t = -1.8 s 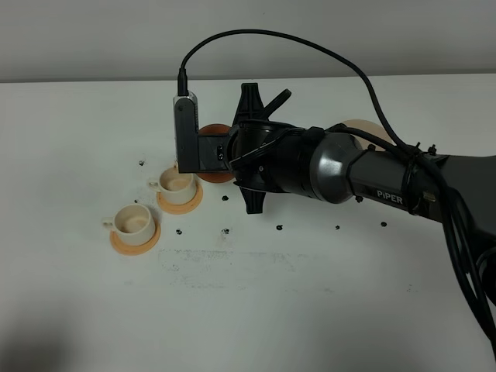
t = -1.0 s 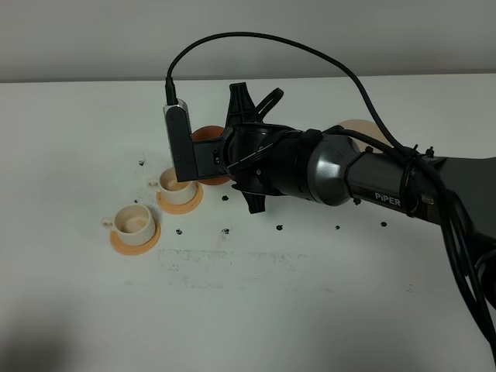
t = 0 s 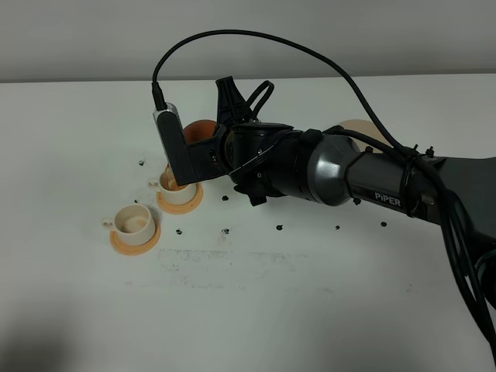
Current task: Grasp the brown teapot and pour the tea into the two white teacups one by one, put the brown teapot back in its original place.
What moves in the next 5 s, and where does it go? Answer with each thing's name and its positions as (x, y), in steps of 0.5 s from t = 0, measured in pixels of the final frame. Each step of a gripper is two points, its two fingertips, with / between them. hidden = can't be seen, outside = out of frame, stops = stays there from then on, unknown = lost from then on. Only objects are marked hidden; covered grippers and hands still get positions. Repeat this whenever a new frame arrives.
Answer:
brown teapot: (208, 150) (207, 147) (210, 143) (214, 140) (214, 142) (214, 146) (212, 148) (210, 147) stops
robot gripper: (243, 150)/(243, 158) (242, 144)/(243, 153) (245, 139)/(246, 148) (249, 136)/(250, 145) (249, 137)/(250, 145) (248, 140)/(250, 148) (246, 141)/(248, 150) (245, 140)/(246, 148) (244, 137)/(246, 146) stops

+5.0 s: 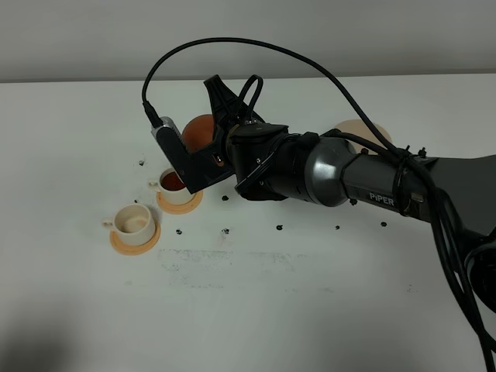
brown teapot: (208, 144) (209, 150) (208, 144) (216, 133) (223, 144) (225, 152) (227, 139) (181, 154) (177, 177) (174, 199) (178, 208)
robot gripper: (242, 134)/(244, 143) (244, 147)/(245, 155) (244, 149)/(242, 158) (249, 145)/(244, 154) (252, 159)/(247, 167) (254, 167)/(249, 174) (257, 154)/(252, 161) (216, 171)/(211, 179) (212, 192)/(207, 200) (209, 213)/(204, 221) (213, 218)/(209, 227)

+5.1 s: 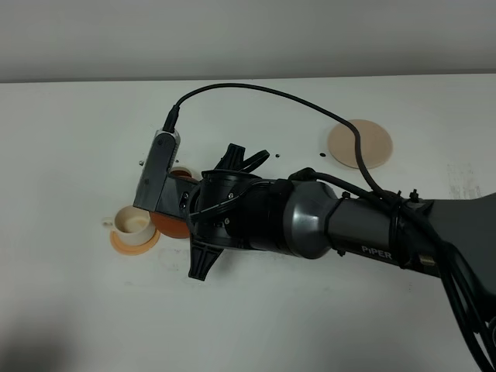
brown teapot: (178, 209) (181, 205) (180, 201) (181, 197) (181, 193) (178, 192) (168, 184) (160, 182) (160, 177) (162, 175) (167, 180)
robot gripper: (213, 219)/(209, 228) (216, 210)/(214, 219) (216, 204)/(215, 212) (217, 198)/(216, 206) (218, 191)/(217, 200) (214, 187)/(214, 196) (204, 177)/(206, 185) (195, 171)/(198, 180) (195, 163)/(197, 172) (196, 160)/(199, 168) (200, 164)/(203, 172)

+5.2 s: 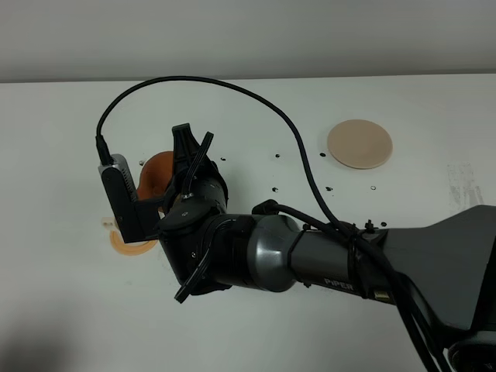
brown teapot: (169, 183) (165, 182) (161, 178) (160, 178) (159, 179) (161, 183) (160, 182) (160, 181) (159, 178) (158, 176) (156, 174)
robot gripper: (201, 167)/(205, 174) (197, 163)/(201, 171) (192, 158)/(196, 166) (191, 157)/(195, 164) (188, 157)/(193, 164) (189, 160)/(194, 167) (187, 158)/(193, 165) (186, 156)/(192, 163) (185, 152)/(190, 159) (182, 149)/(188, 155) (179, 147)/(185, 153)

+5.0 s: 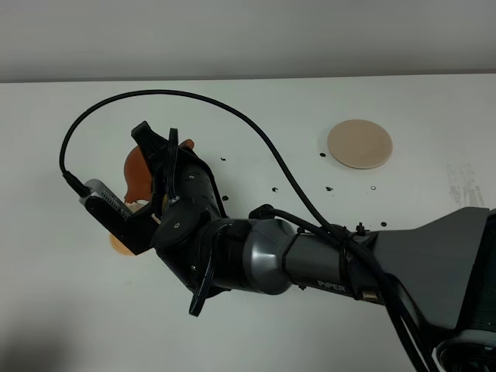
robot gripper: (179, 146)/(185, 153) (178, 145)/(184, 151) (179, 144)/(185, 150) (181, 150)/(187, 156) (178, 150)/(185, 156) (176, 150)/(183, 156) (172, 148)/(179, 154) (168, 146)/(175, 151) (167, 145)/(174, 151) (174, 151)/(180, 157) (188, 153)/(193, 161)

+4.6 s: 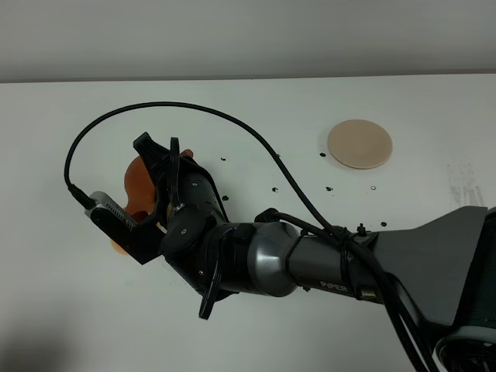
brown teapot: (157, 183) (160, 168) (157, 186) (144, 228) (145, 246) (169, 251) (228, 161) (336, 103) (359, 118) (362, 129) (362, 130)
robot gripper: (178, 156)/(184, 162) (192, 152)/(196, 160) (195, 187)/(194, 195) (181, 243)/(176, 251) (180, 262)/(174, 270) (202, 267)/(197, 275) (260, 179)/(253, 187) (358, 130)/(350, 134) (377, 145)/(369, 149) (378, 156)/(370, 159) (381, 154)/(366, 160)

